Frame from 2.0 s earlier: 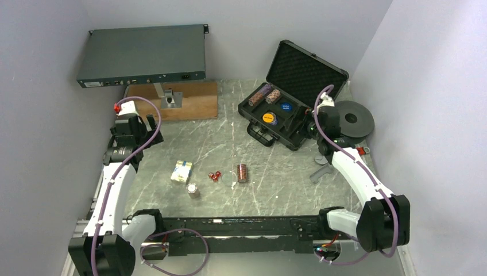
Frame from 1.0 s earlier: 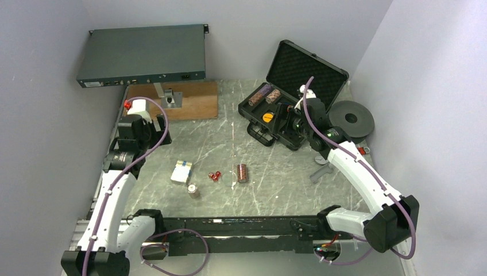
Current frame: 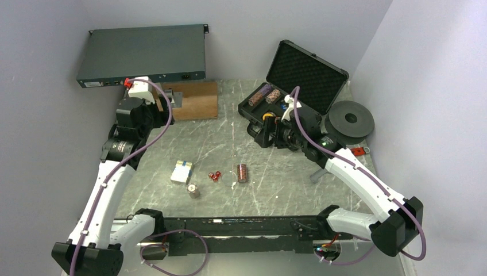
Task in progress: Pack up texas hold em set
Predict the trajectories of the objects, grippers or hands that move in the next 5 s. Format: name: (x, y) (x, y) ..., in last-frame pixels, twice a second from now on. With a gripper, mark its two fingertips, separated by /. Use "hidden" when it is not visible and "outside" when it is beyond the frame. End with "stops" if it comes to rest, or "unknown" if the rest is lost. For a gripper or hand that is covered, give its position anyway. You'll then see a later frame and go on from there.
robot's left gripper: (149, 110)/(171, 109) (142, 118)/(166, 117) (142, 121)/(165, 120) (143, 120)/(165, 120) (142, 121)/(164, 120) (133, 121)/(156, 119) stops
robot's right gripper: (255, 139)/(275, 138) (238, 152)/(256, 140) (230, 162)/(242, 146) (223, 173)/(231, 160) (220, 171)/(226, 162) (219, 173)/(224, 166) (217, 175)/(221, 168) (213, 175)/(217, 169) (213, 173)/(216, 168) stops

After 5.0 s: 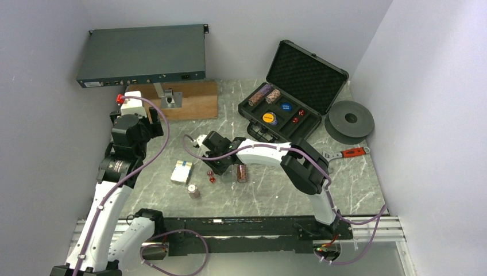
robot's left gripper: (132, 121)/(155, 118) (132, 121)/(155, 118) (134, 121)/(156, 119) (136, 120)/(158, 118) (137, 120)/(158, 118) (145, 120)/(167, 120) (156, 123)/(177, 125) (156, 124)/(177, 126) stops
robot's right gripper: (216, 172)/(218, 169) (216, 169)/(219, 166) (223, 156)/(227, 153) (236, 138)/(240, 136) (259, 123)/(264, 122) (282, 116)/(287, 117) (287, 121)/(291, 121) (288, 123)/(293, 123) (283, 121)/(298, 124) (280, 114)/(297, 118) (266, 111)/(284, 109)

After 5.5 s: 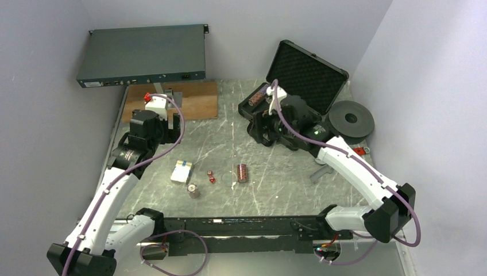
robot's left gripper: (152, 126)/(177, 129) (150, 126)/(175, 128) (146, 126)/(172, 127) (146, 127)/(171, 128) (144, 127)/(169, 128) (144, 127)/(169, 127) (144, 127)/(169, 127) (132, 130)/(158, 127) (124, 131)/(151, 125) stops
robot's right gripper: (250, 133)/(267, 126) (226, 169)/(238, 153) (219, 164)/(230, 156) (207, 167)/(217, 162) (205, 171)/(215, 165) (204, 174)/(214, 168) stops

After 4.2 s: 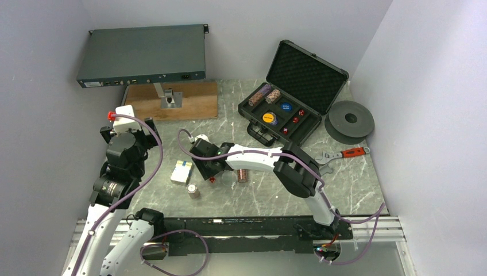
robot's left gripper: (125, 131)/(151, 125) (125, 131)/(151, 125) (125, 131)/(151, 125) (125, 131)/(151, 125) (126, 131)/(152, 125) (126, 131)/(152, 125) (126, 130)/(152, 125) (131, 129)/(156, 126) (138, 128)/(164, 126) (140, 128)/(166, 127) (142, 128)/(168, 128)
robot's right gripper: (205, 176)/(213, 170) (204, 176)/(212, 171) (205, 175)/(212, 171) (206, 176)/(213, 171) (206, 176)/(213, 171) (208, 174)/(210, 172) (211, 175)/(213, 174) (215, 168)/(218, 166) (221, 165)/(224, 164) (234, 155)/(237, 154) (286, 126)/(290, 126)

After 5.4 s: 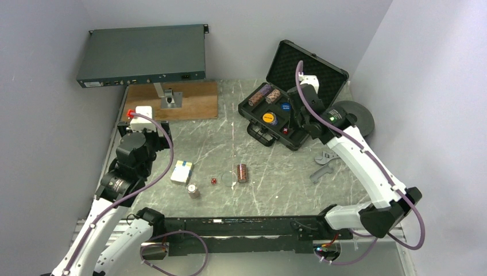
robot's left gripper: (141, 128)/(167, 127) (141, 128)/(167, 128) (142, 128)/(169, 129) (141, 129)/(169, 129) (143, 129)/(170, 129) (144, 129)/(171, 130) (140, 129)/(167, 129) (138, 129)/(164, 128) (145, 128)/(170, 128) (147, 125)/(171, 126) (150, 123)/(173, 124)
robot's right gripper: (293, 120)/(297, 120) (286, 126)/(289, 126) (287, 125)/(290, 125) (295, 124)/(298, 125) (293, 118)/(296, 119) (291, 115)/(293, 116) (291, 119)/(293, 120) (285, 115)/(300, 119) (274, 116)/(291, 118) (245, 141)/(260, 136) (237, 149)/(249, 141)

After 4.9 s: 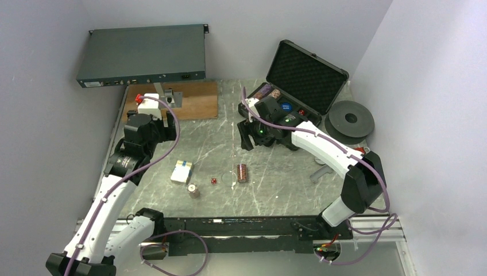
robot's left gripper: (149, 123)/(172, 123) (150, 124)/(174, 124) (150, 124)/(174, 124) (144, 124)/(168, 123) (142, 124)/(166, 122) (140, 124)/(164, 122) (139, 124)/(163, 122) (140, 124)/(164, 122) (176, 141)/(196, 144) (200, 161)/(215, 166) (206, 173)/(218, 176)
robot's right gripper: (242, 147)/(256, 139) (225, 169)/(233, 158) (219, 176)/(223, 167) (223, 185)/(225, 174) (222, 185)/(219, 171) (217, 186)/(214, 175) (215, 182)/(213, 175) (217, 182)/(215, 173) (219, 146)/(228, 130) (272, 103)/(296, 103) (283, 110)/(306, 114)

